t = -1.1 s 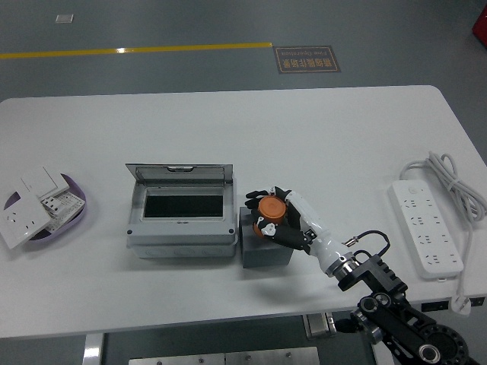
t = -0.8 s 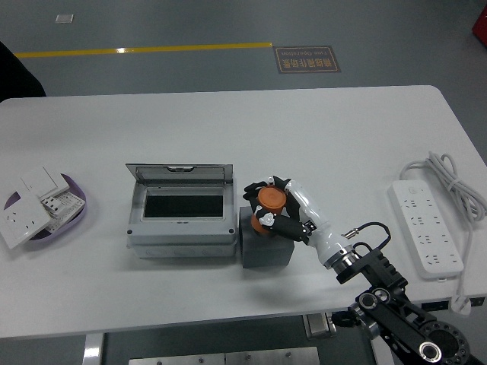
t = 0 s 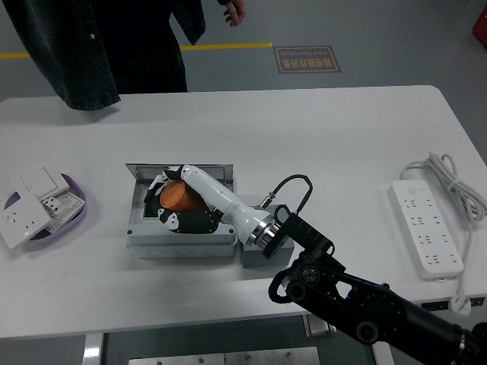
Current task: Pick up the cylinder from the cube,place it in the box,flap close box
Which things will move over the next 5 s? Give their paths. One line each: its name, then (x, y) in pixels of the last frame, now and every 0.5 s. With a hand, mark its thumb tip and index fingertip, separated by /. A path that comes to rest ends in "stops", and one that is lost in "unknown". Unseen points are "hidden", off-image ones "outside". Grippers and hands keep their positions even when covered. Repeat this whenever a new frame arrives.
orange cylinder: (184, 199) (182, 213) (193, 207) (192, 207) (189, 212) stops
transparent box lid: (181, 173) (181, 173) (183, 163) (183, 162) (183, 164) (183, 167) (183, 169) (183, 202) (183, 210) stops
robot hand: (161, 213)/(151, 186) (162, 228)/(155, 195) (173, 223)/(164, 191) (168, 224)/(156, 193) (154, 221)/(148, 185) (169, 160)/(166, 127) (177, 166)/(174, 136) (172, 202)/(165, 171) (179, 215)/(172, 186) (214, 181)/(210, 154) (281, 144)/(281, 122)
human hand on the left: outside (151, 137)/(118, 178) (157, 149)/(132, 186) (160, 147)/(133, 185) (161, 148)/(134, 187) (162, 148)/(135, 187) (161, 149)/(134, 187) (160, 156)/(130, 193) (73, 82)/(58, 111) outside outside
human hand on the right: (234, 20)/(236, 25) (220, 153)/(250, 187) (220, 150)/(238, 190) (220, 148)/(238, 186) (219, 148)/(238, 186) (220, 148)/(238, 186) (221, 150)/(238, 186) (218, 156)/(241, 181) (154, 114)/(166, 133) outside outside

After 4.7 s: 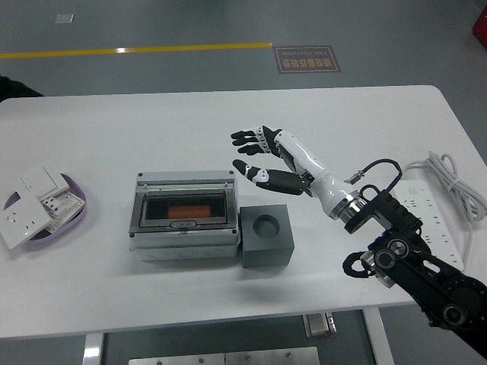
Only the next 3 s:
robot hand: (234, 163)/(232, 136) (313, 132)/(314, 113) (336, 128)/(339, 112) (355, 124)/(357, 109) (368, 118)/(371, 102) (368, 116)/(371, 100) (364, 114)/(367, 99)

